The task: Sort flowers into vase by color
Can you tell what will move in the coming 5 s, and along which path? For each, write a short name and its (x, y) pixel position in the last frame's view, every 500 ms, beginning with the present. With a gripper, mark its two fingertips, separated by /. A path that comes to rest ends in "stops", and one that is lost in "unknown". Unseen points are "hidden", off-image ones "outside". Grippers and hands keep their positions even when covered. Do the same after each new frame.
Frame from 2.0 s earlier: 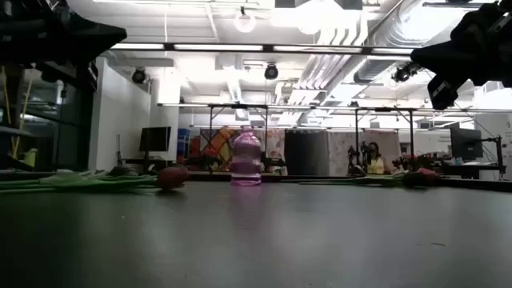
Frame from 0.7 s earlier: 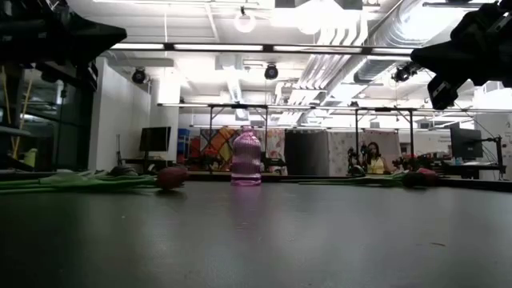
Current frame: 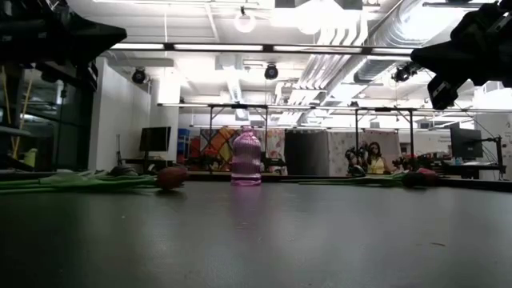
right gripper: (412, 51)/(410, 58) (412, 51)/(410, 58) (412, 51)/(410, 58) (412, 51)/(410, 58) (412, 51)/(410, 58) (412, 51)/(410, 58) (412, 51)/(410, 58) (407, 38)/(405, 43) (392, 45)/(395, 47) (350, 104)/(359, 105) (342, 154)/(358, 158)

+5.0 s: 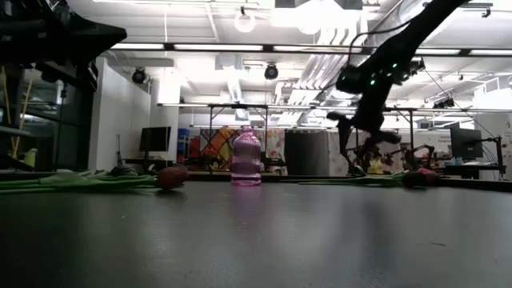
red tulip: (382, 178) (382, 178) (382, 178) (382, 178) (368, 161) (333, 119) (298, 77) (272, 51) (261, 49) (256, 52) (254, 61)
dark purple tulip: (378, 181) (378, 181) (383, 181) (389, 182) (394, 182) (398, 183) (402, 183) stops
right gripper: (342, 154)/(358, 158) (352, 172)/(365, 174) (359, 175)/(368, 176) (366, 178)/(372, 178) (358, 163)/(360, 163) (326, 122)/(328, 124) (294, 81)/(295, 84) (270, 56)/(270, 60) (258, 55)/(258, 59) (252, 59)/(252, 62) (250, 66)/(250, 69)

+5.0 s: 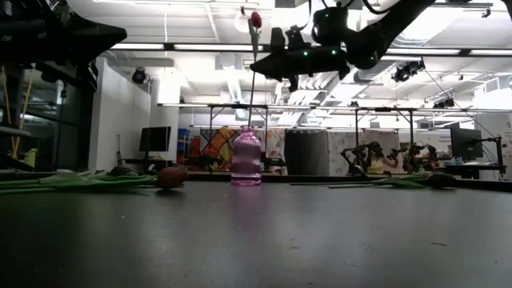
red tulip: (254, 61) (250, 74) (255, 90) (258, 92) stops
right gripper: (250, 66)/(250, 69) (245, 77)/(247, 81) (253, 84)/(261, 95) (311, 89)/(319, 99) (426, 93)/(433, 98) outside outside outside outside outside outside

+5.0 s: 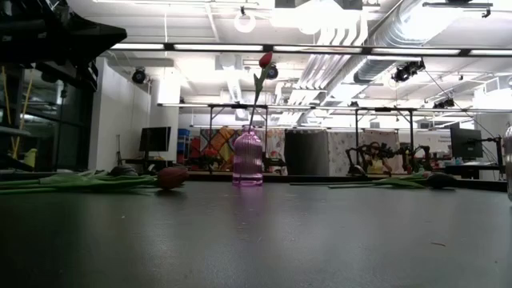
red tulip: hidden hidden hidden hidden hidden hidden (499, 88) (458, 34) (393, 30) (328, 26) (281, 25)

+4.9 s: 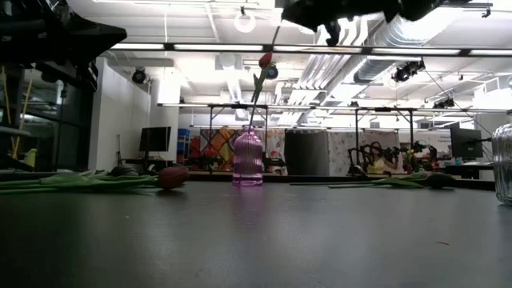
red tulip: (280, 22) (278, 31) (261, 42) (258, 46) (258, 54) (260, 66) (259, 81) (258, 87) stops
left gripper: (126, 30)/(126, 36) (126, 30)/(126, 36) (126, 30)/(126, 36) (126, 30)/(126, 36) (126, 30)/(126, 36) (126, 30)/(126, 36) (126, 30)/(126, 36) (124, 24)/(125, 29) (120, 13)/(122, 18) (110, 21)/(116, 24) (75, 102)/(99, 102)
right gripper: (282, 13)/(282, 18) (279, 22)/(279, 27) (261, 32)/(261, 37) (256, 37)/(256, 42) (256, 47)/(257, 51) (258, 57)/(259, 62) (263, 59)/(272, 69) (283, 63)/(296, 84) (311, 71)/(326, 106) (331, 78)/(345, 122) (313, 77)/(325, 117)

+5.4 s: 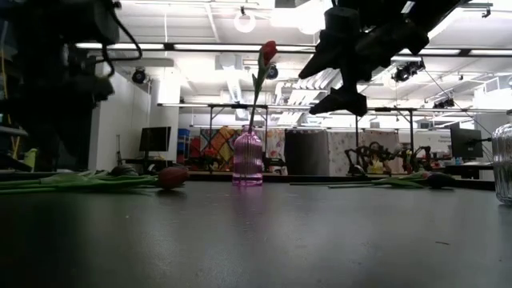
red tulip: (76, 178) (76, 178) (85, 164) (142, 91) (218, 27) (234, 44) (231, 42) (231, 45) (232, 56) (232, 69) (233, 82)
left gripper: (46, 166)/(85, 165) (58, 179)/(82, 178) (80, 168)/(86, 166) (136, 97)/(138, 99) (218, 27)/(218, 32) (233, 34)/(232, 38) (231, 32)/(230, 37) (232, 34)/(231, 39) (232, 44)/(230, 51) (230, 57)/(226, 65) (229, 70)/(223, 80)

